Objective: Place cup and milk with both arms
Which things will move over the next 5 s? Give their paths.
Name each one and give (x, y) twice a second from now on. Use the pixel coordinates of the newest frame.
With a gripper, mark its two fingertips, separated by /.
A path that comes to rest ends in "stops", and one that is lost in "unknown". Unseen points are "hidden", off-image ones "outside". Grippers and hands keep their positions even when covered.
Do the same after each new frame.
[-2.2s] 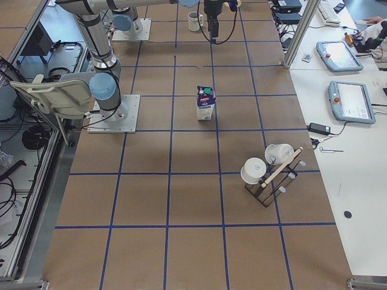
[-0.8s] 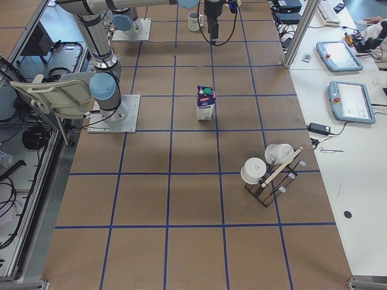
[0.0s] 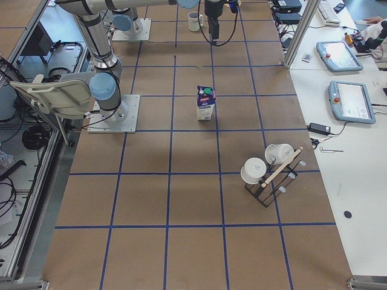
white mug: (195, 22) (195, 22) (195, 22) (195, 22) (196, 22) (196, 29) (196, 36) (191, 46) (183, 58) stops
robot's left gripper: outside outside (196, 11)/(195, 19) (195, 19)/(195, 26) (197, 21)/(197, 22) (204, 22)/(204, 23) (195, 42)/(195, 42) (184, 56)/(184, 56) (184, 55)/(184, 58) (193, 36)/(193, 45) (201, 5)/(199, 12)
robot's right gripper: (211, 34)/(214, 45) (211, 35)/(214, 46) (211, 35)/(214, 46) (211, 35)/(214, 46) (211, 35)/(214, 46) (211, 35)/(214, 46) (212, 37)/(214, 48) (212, 42)/(214, 53) (213, 52)/(216, 63) (212, 74)/(215, 87) (207, 86)/(211, 99)

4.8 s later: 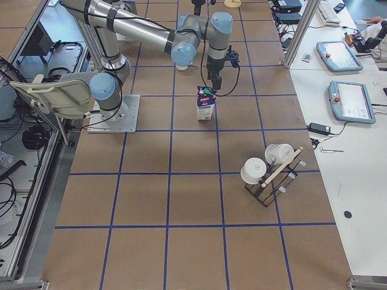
blue and white milk carton: (206, 103) (206, 104) (206, 104) (200, 94) (194, 80) (187, 66) (186, 64) stops
robot's left gripper: (197, 21)/(196, 29) outside outside stops
robot's right gripper: (210, 80)/(214, 92) (204, 92)/(207, 105) (208, 96)/(209, 103) (208, 80)/(208, 84) (195, 55)/(195, 59) (186, 51)/(186, 55) (187, 55)/(187, 58) (186, 56)/(186, 59) (184, 55)/(184, 58) (183, 53)/(184, 58) (192, 40)/(194, 51)

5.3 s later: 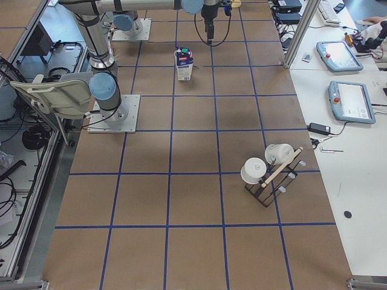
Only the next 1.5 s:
robot's right gripper: (207, 33)/(209, 44) (220, 38)/(222, 49) (216, 34)/(220, 45) (216, 34)/(220, 45)

